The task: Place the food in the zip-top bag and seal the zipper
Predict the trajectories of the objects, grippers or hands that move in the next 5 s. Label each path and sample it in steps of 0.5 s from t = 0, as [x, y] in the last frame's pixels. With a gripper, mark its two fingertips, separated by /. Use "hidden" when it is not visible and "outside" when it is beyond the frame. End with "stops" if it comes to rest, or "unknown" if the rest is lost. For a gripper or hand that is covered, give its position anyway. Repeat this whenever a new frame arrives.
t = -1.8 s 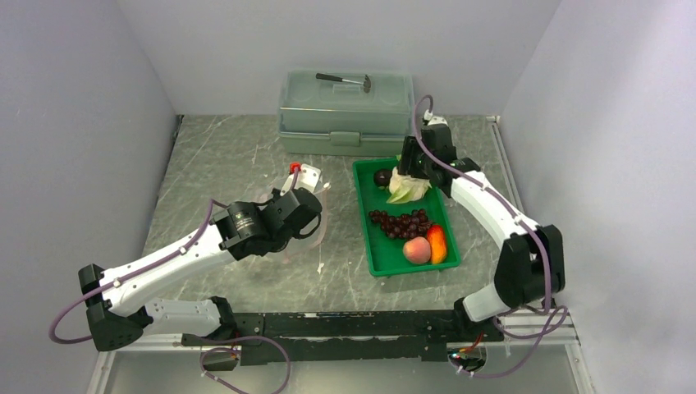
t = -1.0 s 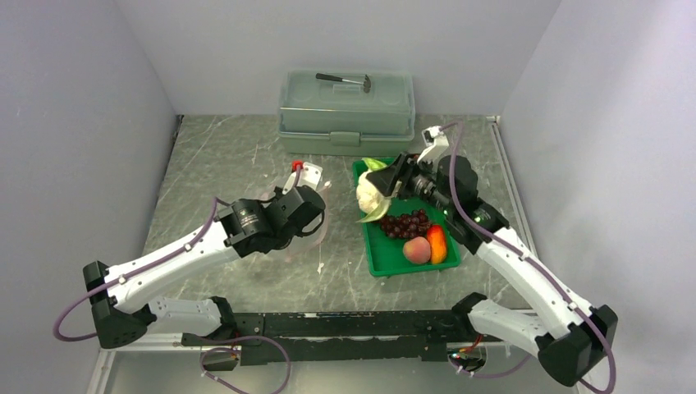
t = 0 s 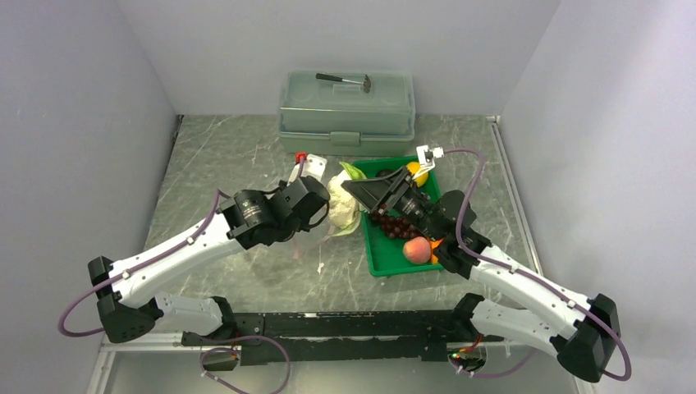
white cauliflower with green leaves: [344, 201] [332, 206] [324, 210] [316, 218] [312, 223] [311, 222] [307, 223] [283, 231] [296, 226] [294, 223] [279, 225]
clear zip-top bag: [302, 221] [296, 223] [287, 224] [286, 224] [285, 224] [287, 222] [292, 219] [293, 224] [301, 214] [294, 212] [284, 212]
robot's left gripper: [300, 210]/[300, 210] [303, 210]/[303, 210] [300, 211]/[300, 211] [300, 211]/[300, 211] [299, 210]/[299, 210] [301, 210]/[301, 210] [298, 204]/[298, 204] [297, 202]/[297, 202] [289, 184]/[289, 184] [269, 175]/[269, 175] [274, 192]/[274, 192]
robot's right gripper: [344, 182]/[349, 181] [330, 187]/[336, 187] [320, 190]/[328, 191] [311, 205]/[324, 204] [303, 207]/[325, 204] [304, 210]/[329, 203] [312, 210]/[334, 201] [328, 208]/[347, 202] [348, 208]/[370, 204] [373, 203]/[400, 201] [379, 215]/[407, 213]

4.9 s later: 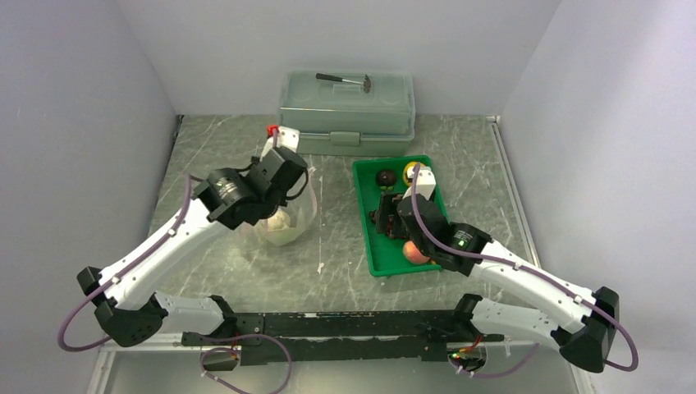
pink peach: [416, 250] [416, 250] [416, 250] [416, 250] [412, 246] [398, 234] [382, 221] [348, 203] [317, 202] [307, 205] [293, 219]
robot's left gripper: [271, 186]/[271, 186] [280, 207]/[280, 207] [275, 202]/[275, 202] [277, 201]/[277, 201] [277, 201]/[277, 201] [277, 202]/[277, 202] [277, 203]/[277, 203] [280, 200]/[280, 200] [284, 197]/[284, 197] stops
robot's right gripper: [378, 213]/[406, 211] [389, 229]/[419, 230] [398, 239]/[429, 243] [403, 247]/[434, 252] [404, 246]/[428, 250] [405, 238]/[426, 242] [377, 218]/[396, 219] [343, 204]/[357, 200] [314, 203]/[330, 198] [298, 208]/[315, 203] [286, 225]/[303, 218]

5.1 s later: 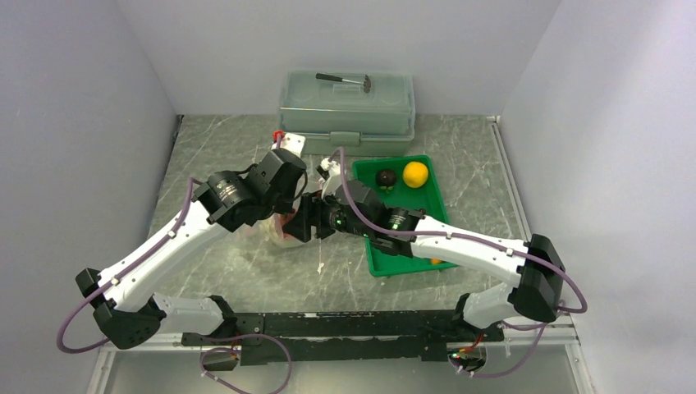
white cauliflower with green leaves: [281, 226] [277, 225] [276, 226] [285, 222] [298, 214] [290, 223] [290, 214] [281, 227] [293, 223] [303, 218] [279, 231]
pink peach: [289, 223] [285, 229] [286, 230] [290, 231] [304, 218] [304, 214] [304, 199] [296, 208] [307, 196] [311, 188] [290, 202]
clear zip-top bag: [289, 213] [288, 213] [289, 214] [290, 214] [299, 204] [296, 207] [294, 192] [286, 213] [298, 194] [303, 189] [284, 204]
robot's left gripper: [285, 196]/[285, 196] [284, 196]/[284, 196] [283, 195]/[283, 195] [276, 184]/[276, 184] [285, 159]/[285, 159] [270, 210]/[270, 210] [270, 157]/[270, 157] [284, 198]/[284, 198] [274, 161]/[274, 161] [279, 172]/[279, 172] [268, 179]/[268, 179]
robot's right gripper: [285, 228]/[302, 221] [278, 235]/[302, 223] [287, 230]/[313, 217] [331, 209]/[359, 198] [344, 215]/[373, 204] [346, 219]/[375, 208] [348, 221]/[377, 210] [348, 222]/[376, 212] [348, 222]/[376, 212] [349, 222]/[379, 212] [364, 220]/[397, 214]

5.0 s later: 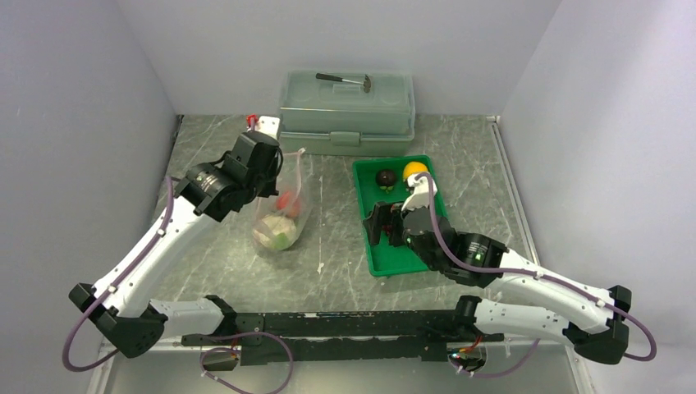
red-orange mango: hidden hidden [436, 244] [436, 244] [436, 244] [437, 245] [437, 245] [432, 242] [431, 236] [408, 224] [378, 210]
robot's right gripper: [365, 220]/[398, 214] [385, 221]/[420, 221] [405, 223]/[439, 229] [417, 239]/[450, 246] [419, 247]/[450, 250] [419, 245]/[448, 247] [421, 241]/[448, 243] [424, 241]/[442, 243] [426, 234]/[443, 237] [416, 216]/[433, 221] [386, 197]/[400, 201]

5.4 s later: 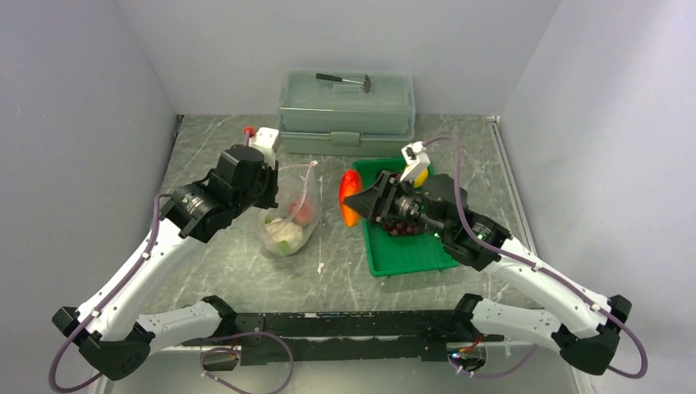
white cauliflower with green leaves: [284, 236] [285, 236] [286, 236] [287, 236] [285, 237] [284, 236] [284, 236] [284, 236] [283, 236] [273, 229] [248, 220]
pink peach: [301, 212] [303, 214] [306, 215] [302, 216] [297, 217] [298, 219] [297, 219] [297, 219] [296, 218] [287, 208] [262, 200]
red-orange mango: [350, 198] [328, 192] [306, 186] [291, 185] [289, 192] [290, 205] [295, 215] [297, 217] [296, 215] [284, 206] [261, 197]
clear zip-top bag: [288, 210] [290, 210] [291, 211] [290, 211] [288, 212] [288, 211] [288, 211] [288, 211] [287, 210] [277, 202] [253, 195]
robot's left gripper: [277, 188]/[277, 188] [278, 186]/[278, 186] [278, 186]/[278, 186] [278, 186]/[278, 186] [275, 186]/[275, 186] [275, 185]/[275, 185] [274, 184]/[274, 184] [274, 184]/[274, 184] [274, 184]/[274, 184] [256, 174]/[256, 174] [226, 161]/[226, 161]
robot's right gripper: [347, 198]/[359, 197] [314, 189]/[328, 187] [297, 183]/[312, 182] [285, 184]/[301, 184] [283, 192]/[301, 192] [280, 195]/[305, 194] [287, 187]/[312, 186] [300, 187]/[322, 186] [306, 195]/[311, 195] [303, 184]/[303, 184] [261, 165]/[261, 165]

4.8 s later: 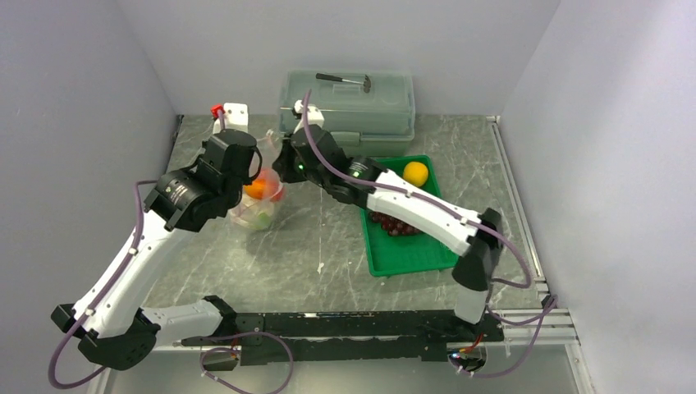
white cauliflower with green leaves: [253, 213] [235, 235] [247, 240] [255, 244] stops
pink peach: [268, 190] [250, 220] [263, 221] [271, 222] [272, 221] stops
red-orange mango: [262, 189] [259, 214] [274, 222] [284, 227] stops
clear zip-top bag: [257, 186] [246, 215] [264, 224] [277, 229] stops
robot's left gripper: [232, 162]/[232, 162] [240, 177]/[240, 177] [262, 192]/[262, 192] [269, 195]/[269, 195] [272, 196]/[272, 196] [271, 194]/[271, 194] [268, 196]/[268, 196] [266, 198]/[266, 198] [266, 201]/[266, 201] stops
robot's right gripper: [274, 166]/[274, 166] [280, 192]/[280, 192] [316, 210]/[316, 210] [328, 214]/[328, 214] [328, 215]/[329, 215] [331, 207]/[342, 206] [353, 191]/[372, 190] [381, 181]/[404, 181] [391, 174]/[421, 177] [395, 169]/[425, 174] [400, 172]/[428, 178]

